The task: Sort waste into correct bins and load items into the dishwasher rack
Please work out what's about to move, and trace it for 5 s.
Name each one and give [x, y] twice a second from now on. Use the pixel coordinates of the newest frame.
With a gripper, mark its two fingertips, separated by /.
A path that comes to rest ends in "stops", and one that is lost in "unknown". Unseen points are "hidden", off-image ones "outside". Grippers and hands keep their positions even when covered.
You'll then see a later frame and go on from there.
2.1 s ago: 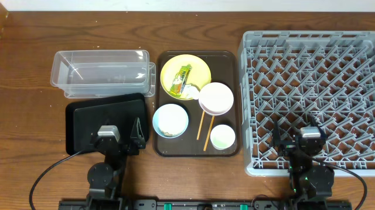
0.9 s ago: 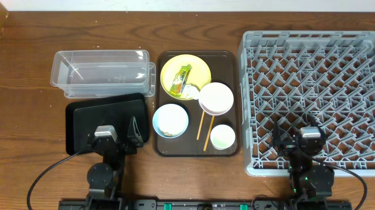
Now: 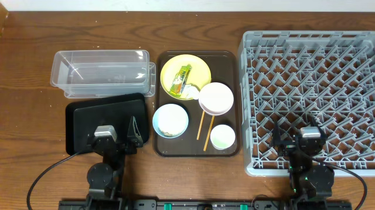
green and orange snack wrapper: [180, 80] [180, 80] [180, 80] [180, 80] [180, 80] hidden hidden hidden [160, 57] [122, 65] [125, 72]
robot's left gripper: [105, 120]/[133, 118] [106, 127]/[134, 124] [110, 124]/[139, 122] [121, 112]/[148, 109] [141, 57]/[166, 60] [168, 65]/[188, 71] [173, 79]/[185, 83] [178, 84]/[179, 84] [152, 59]/[153, 59] [118, 62]/[128, 57] [147, 62]/[163, 59]

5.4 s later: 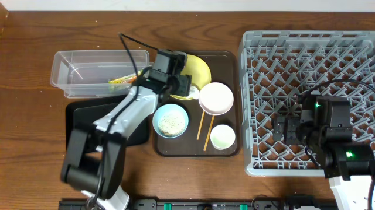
crumpled white tissue: [188, 91] [188, 91] hidden [136, 68] stops
light blue bowl: [171, 121] [171, 121] [171, 121] [171, 121] [171, 121] [171, 121] [171, 121] [171, 121] [160, 116] [129, 111] [127, 110]
portion of rice: [171, 124] [171, 124] [171, 124] [171, 124] [171, 124] [171, 124] hidden hidden hidden [125, 117] [122, 123]
robot's left gripper: [176, 80]/[191, 83] [188, 90]/[190, 91] [167, 70]/[168, 70] [122, 64]/[131, 62] [148, 92]/[159, 92] [177, 113]/[188, 114] [186, 127]/[192, 128] [185, 126]/[186, 126] [177, 118]/[178, 118] [142, 104]/[143, 104] [133, 104]/[133, 104]

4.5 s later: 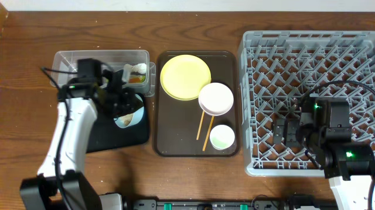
light blue bowl: [127, 111] [127, 110] [123, 109] [118, 107] [114, 106] [113, 104] [132, 109] [163, 115] [173, 122] [176, 124] [176, 124]
portion of rice: [125, 117] [121, 124] [119, 128] [119, 128] [119, 128] [119, 128] [119, 128] [119, 128] [117, 125] stops
robot's left gripper: [141, 105]/[142, 104] [132, 103]/[132, 103] [120, 98]/[120, 98] [111, 97]/[110, 96] [110, 95]/[109, 95] [109, 94]/[109, 94] [131, 101]/[131, 101] [179, 118]/[180, 118] [189, 128]/[190, 129] [182, 124]/[195, 130] [198, 121]/[212, 129]

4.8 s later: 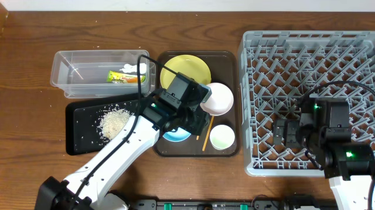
pale green-white cup: [223, 137] [223, 141] [220, 138] [194, 96] [196, 90] [206, 95] [216, 100] [218, 100] [232, 94] [283, 110] [319, 127]
robot's left gripper: [194, 116]/[208, 123] [210, 134]/[218, 139] [212, 139]/[212, 139] [179, 93]/[180, 93] [192, 92]/[192, 92] [207, 103]/[207, 103] [209, 104]/[209, 104] [209, 105]/[209, 104] [181, 102]/[189, 99] [134, 100]/[145, 96] [131, 100]/[142, 96]
robot's right gripper: [272, 125]/[305, 126] [272, 125]/[305, 126] [272, 125]/[305, 126] [274, 113]/[307, 113] [234, 120]/[251, 105] [222, 114]/[226, 91] [218, 115]/[220, 97] [219, 112]/[220, 99] [227, 100]/[236, 93] [291, 101]/[309, 104] [318, 130]/[338, 137]

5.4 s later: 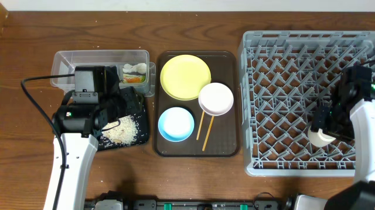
pale pink bowl: [216, 99] [216, 99] [216, 99] [216, 99] [216, 99] [213, 102] [239, 78] [273, 47] [289, 35] [280, 47] [272, 52]
robot's left gripper: [131, 101]/[142, 97] [131, 101]/[142, 97] [129, 103]/[142, 99] [119, 114]/[134, 109] stops
robot's right gripper: [316, 130]/[335, 137] [304, 130]/[336, 141] [299, 101]/[329, 111] [227, 82]/[249, 70] [213, 91]/[230, 78] [222, 95]/[225, 93] [228, 87]/[228, 87] [271, 36]/[271, 36] [303, 37]/[303, 37] [286, 46]/[286, 46] [268, 62]/[277, 59]

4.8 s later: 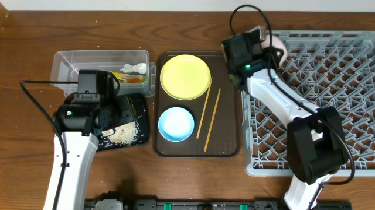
light blue bowl: [176, 124] [176, 124] [176, 124] [177, 124] [181, 124] [223, 69] [333, 26] [322, 44] [306, 55] [295, 62] hidden
pale pink bowl: [274, 50] [269, 56] [264, 61] [262, 63] [262, 63] hidden [262, 63] [262, 63] [262, 63] hidden [258, 69]
robot's left gripper: [118, 115]/[134, 110] [118, 115]/[134, 110] [111, 118]/[127, 112] [93, 124]/[111, 113] stops
robot's right gripper: [280, 53]/[282, 52] [254, 58]/[275, 54] [203, 83]/[221, 75] [184, 120]/[195, 115] [196, 117]/[196, 117] [247, 61]/[247, 61] [344, 27]/[344, 27] [333, 42]/[333, 42] [305, 50]/[306, 50] [279, 63]/[303, 61] [239, 62]/[262, 60]

